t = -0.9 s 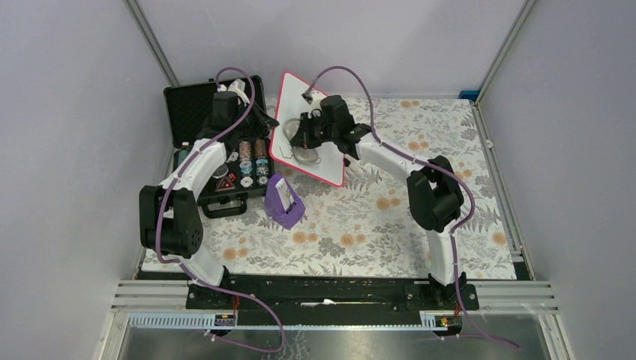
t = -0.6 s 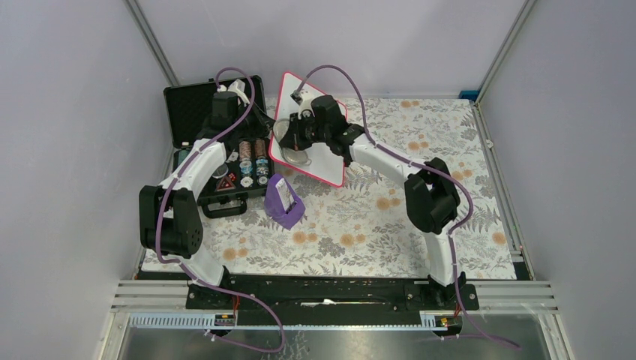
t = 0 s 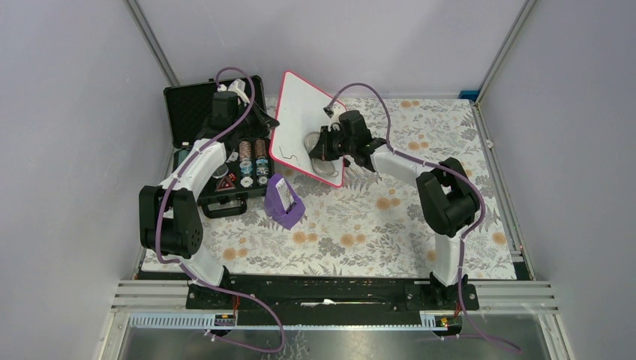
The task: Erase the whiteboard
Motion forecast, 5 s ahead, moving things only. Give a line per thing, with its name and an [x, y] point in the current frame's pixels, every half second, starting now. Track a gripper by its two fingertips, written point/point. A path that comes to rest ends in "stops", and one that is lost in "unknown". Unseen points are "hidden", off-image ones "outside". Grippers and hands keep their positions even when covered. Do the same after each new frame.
silver sponge: [320, 154] [305, 153] [293, 152] [304, 159] [284, 156] [320, 168] [329, 169] [338, 168] [347, 169] [350, 204] [349, 239]
robot's left gripper: [277, 123]/[278, 123] [278, 123]/[279, 122] [277, 125]/[278, 124] [278, 124]/[279, 123] [278, 124]/[279, 123] [278, 123]/[279, 122] [278, 122]/[279, 122] [281, 122]/[281, 121] [283, 127]/[288, 123] [256, 121]/[279, 112] [238, 107]/[264, 104]
robot's right gripper: [311, 155]/[311, 155] [282, 146]/[282, 146] [285, 156]/[285, 156] [295, 159]/[295, 159] [272, 158]/[272, 158] [314, 171]/[314, 171] [290, 162]/[290, 162] [334, 160]/[334, 160] [342, 161]/[342, 161] [344, 217]/[344, 217] [344, 221]/[367, 212]

